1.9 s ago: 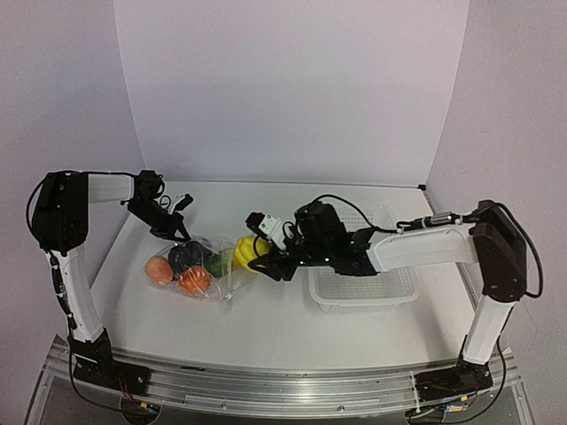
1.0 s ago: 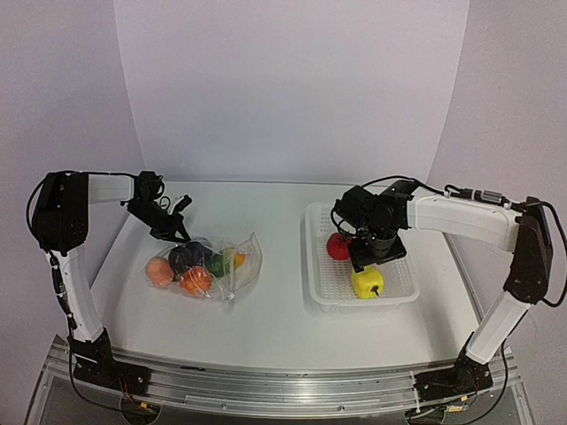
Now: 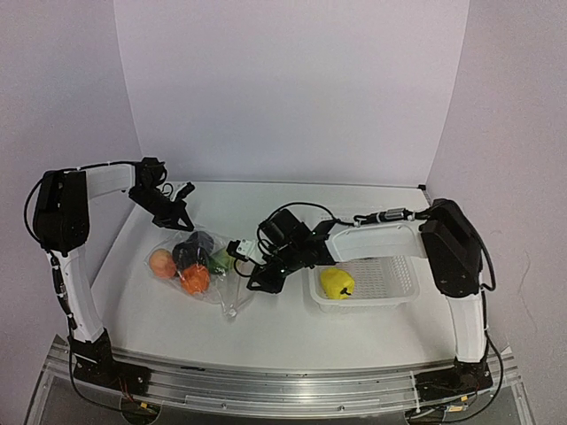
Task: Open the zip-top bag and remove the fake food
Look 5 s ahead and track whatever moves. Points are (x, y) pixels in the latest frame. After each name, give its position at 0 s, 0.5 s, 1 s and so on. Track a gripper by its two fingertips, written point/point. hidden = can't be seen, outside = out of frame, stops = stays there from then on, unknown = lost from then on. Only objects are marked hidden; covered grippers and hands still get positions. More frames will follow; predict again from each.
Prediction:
clear zip-top bag: (203, 267) (206, 267) (206, 267) (210, 267) (222, 267) (222, 268) (220, 268) stops
green and orange toy mango: (224, 259) (230, 262) (231, 261) (236, 257) (264, 265) (271, 276) (280, 268) (311, 234) (374, 266) (359, 266) (357, 280)
orange toy pumpkin: (195, 278) (200, 278) (204, 277) (212, 277) (220, 278) (221, 280) (220, 279) (218, 275) (219, 277) stops
dark toy mangosteen: (185, 255) (186, 255) (189, 256) (194, 259) (200, 266) (199, 270) (196, 271) (192, 274) (192, 277) (194, 281) (194, 283)
purple toy eggplant: (196, 251) (197, 255) (199, 256) (203, 257) stops
toy peach: (163, 263) (166, 265) (168, 266) (173, 270) (176, 270) (174, 270) (172, 270) (169, 268) (169, 269) stops
robot's left gripper: (192, 229)/(192, 229) (198, 234)/(198, 234) (199, 240)/(199, 240) (201, 241)/(201, 241) (198, 238)/(198, 238) (198, 237)/(198, 237) (197, 237)/(197, 237) stops
robot's right gripper: (249, 287)/(254, 276) (225, 278)/(230, 258) (223, 275)/(228, 250) (227, 267)/(235, 243) (245, 277)/(252, 258) (249, 288)/(259, 268) (258, 284)/(266, 273) (285, 219)/(299, 215) (358, 248)/(390, 242) (307, 243)/(322, 235) (258, 277)/(266, 269)

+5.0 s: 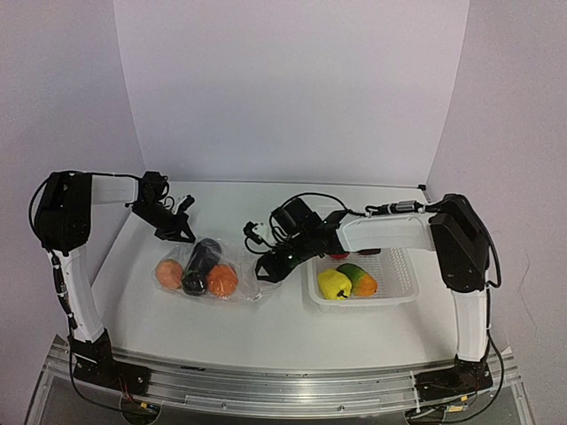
clear zip-top bag: (218, 271) (212, 276) (206, 281) (204, 280) (202, 277) (207, 275) (209, 267) (213, 270) (211, 273) (207, 278) (204, 284)
orange toy pumpkin: (221, 280) (216, 284) (219, 283) (217, 280) (232, 278) (279, 243) (373, 245) (380, 265) (372, 260) (372, 260) hidden
dark toy mangosteen: (194, 283) (190, 289) (190, 290) (187, 288) (188, 289) (205, 284) (208, 275) (212, 277) (214, 280) (214, 285) (210, 292)
purple toy eggplant: (204, 260) (200, 265) (196, 269) (194, 268) (195, 265) (196, 265) (195, 254) (198, 258) (197, 264) (196, 270) (192, 276)
toy peach: (169, 274) (164, 274) (162, 274) (161, 273) (160, 273) (163, 273) (169, 259) (171, 259) (171, 267) (168, 275) (163, 280)
robot's left gripper: (193, 240)/(193, 240) (192, 244)/(193, 244) (192, 246)/(192, 246) (192, 246)/(192, 246) (190, 245)/(190, 245) (188, 243)/(188, 243) (190, 218)/(190, 218) (194, 220)/(194, 220) (191, 231)/(191, 231) (189, 240)/(189, 240) (188, 252)/(188, 252)
robot's right gripper: (255, 277)/(264, 269) (227, 293)/(239, 276) (213, 299)/(228, 275) (207, 292)/(220, 272) (226, 291)/(234, 277) (264, 256)/(278, 240) (360, 251)/(381, 244) (358, 255)/(389, 240) (295, 269)/(311, 249) (248, 302)/(254, 287) (217, 295)/(227, 273)

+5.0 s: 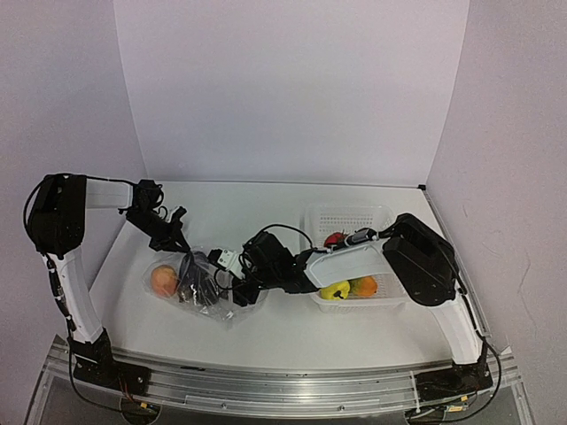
clear zip-top bag: (205, 284) (197, 285) (191, 287) (189, 287) (188, 286) (201, 276) (201, 279) (201, 282) (202, 282) (203, 285) (206, 287)
orange toy pumpkin: hidden hidden hidden hidden hidden (367, 258) (367, 258) (367, 259) (377, 260) (377, 269) (377, 270)
dark toy mangosteen: (210, 291) (211, 296) (209, 299) (208, 298) (208, 296) (236, 270) (296, 239) (367, 235) (383, 282) (383, 291) (383, 291)
purple toy eggplant: (192, 275) (182, 278) (179, 276) (176, 276) (175, 275) (187, 276) (188, 278) (190, 281) (190, 282) stops
toy peach: (164, 280) (157, 279) (154, 275) (151, 274) (150, 275) (160, 280) (161, 281) (162, 284) (162, 286) (164, 286) (166, 288)
robot's left gripper: (189, 250)/(189, 250) (188, 255)/(188, 255) (189, 259)/(189, 258) (187, 258)/(187, 258) (185, 256)/(185, 255) (176, 243)/(176, 243) (172, 242)/(172, 242) (174, 244)/(175, 244) (174, 247)/(174, 247) (162, 249)/(176, 241) (147, 260)/(159, 257)
robot's right gripper: (221, 295)/(231, 274) (199, 305)/(207, 280) (188, 310)/(197, 285) (176, 305)/(185, 289) (189, 303)/(199, 284) (229, 285)/(243, 264) (263, 263)/(281, 243) (353, 237)/(377, 229) (338, 229)/(368, 217) (253, 284)/(270, 277) (236, 288)/(251, 285)

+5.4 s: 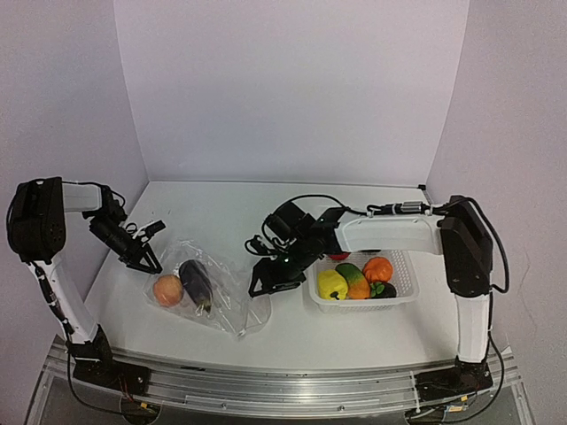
clear zip-top bag: (208, 289) (210, 289) (212, 289) (213, 290) (216, 290) (216, 291) (214, 289) (214, 286) (213, 283) (213, 278) (214, 266)
purple toy eggplant: (197, 284) (201, 284) (208, 283) (210, 281) (211, 278) (212, 279) (209, 276) (206, 274) (205, 271) (224, 264) (283, 247)
toy peach: (168, 290) (173, 293) (181, 295) (187, 297) (188, 296) (188, 296) (188, 295) (189, 295) (189, 292) (192, 286) (201, 273)
robot's left gripper: (155, 271)/(160, 270) (165, 277)/(165, 277) (175, 282)/(175, 282) (186, 282)/(186, 282) (185, 281)/(185, 281) (184, 281)/(184, 281) (184, 281)/(184, 281) (184, 281)/(184, 281) (185, 279)/(185, 279) (178, 266)/(178, 266) (171, 258)/(171, 258)
robot's right gripper: (251, 294)/(267, 292) (250, 297)/(261, 296) (224, 297)/(237, 295) (212, 299)/(229, 292) (233, 292)/(252, 281) (229, 302)/(238, 297) (219, 299)/(228, 296) (218, 286)/(232, 279) (204, 286)/(221, 274) (220, 287)/(229, 280) (253, 271)/(263, 263)

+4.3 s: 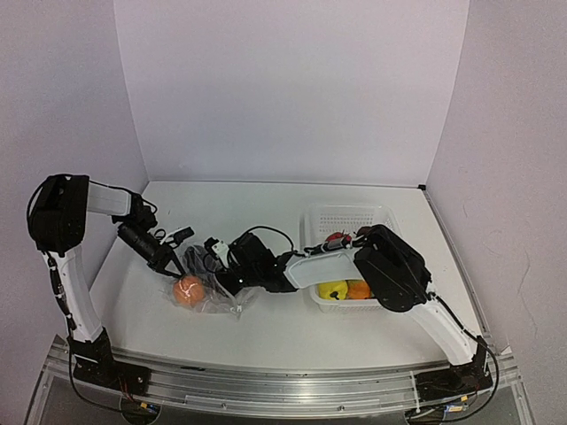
clear zip-top bag: (213, 282) (213, 270) (214, 259) (219, 259) (216, 260) (211, 258) (209, 260) (207, 264) (206, 263) (213, 259) (222, 255)
purple toy eggplant: (205, 269) (264, 253) (322, 236) (356, 242) (357, 249) stops
toy peach: (189, 290) (198, 277) (207, 265) (231, 260) (233, 261) (226, 260) (223, 261) (222, 264) (233, 267) (282, 255) (336, 243)
red toy tomato: (338, 246) (338, 246) (338, 246) (335, 243) (331, 239) (328, 235) stops
robot's left gripper: (185, 277)/(185, 277) (173, 260)/(173, 260) (170, 244)/(170, 244) (176, 254)/(176, 254) (174, 255)/(174, 255) (170, 253)/(170, 253) (172, 252)/(172, 252) (182, 257)/(182, 257) (177, 256)/(177, 256) (172, 256)/(172, 256) (179, 251)/(179, 250)
robot's right gripper: (210, 284)/(218, 278) (238, 276)/(248, 268) (310, 257)/(322, 252) (360, 260)/(386, 252) (301, 226)/(325, 210) (265, 262)/(273, 255) (236, 263)/(245, 252) (213, 272)/(226, 254) (220, 272)/(228, 262) (273, 220)/(287, 211) (337, 238)/(354, 232)

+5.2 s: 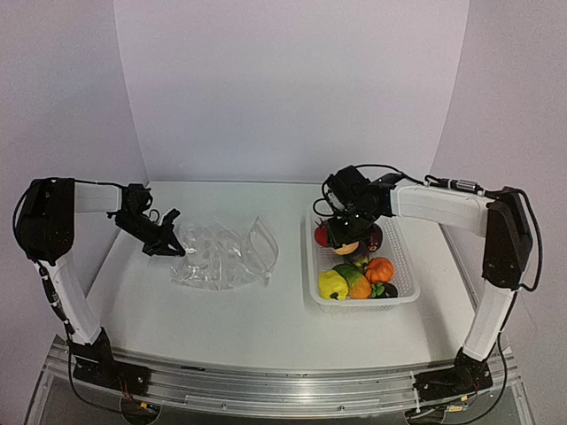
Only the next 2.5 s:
toy peach: (345, 241) (330, 254) stops
robot's left gripper: (183, 253)/(183, 253) (183, 253)/(183, 253) (180, 250)/(187, 249) (157, 218)/(173, 223) (131, 218)/(159, 228) (128, 233)/(157, 243)
robot's right gripper: (330, 242)/(347, 236) (319, 242)/(349, 233) (365, 211)/(397, 209) (441, 217)/(469, 226) (432, 267)/(460, 271) (434, 265)/(462, 269)

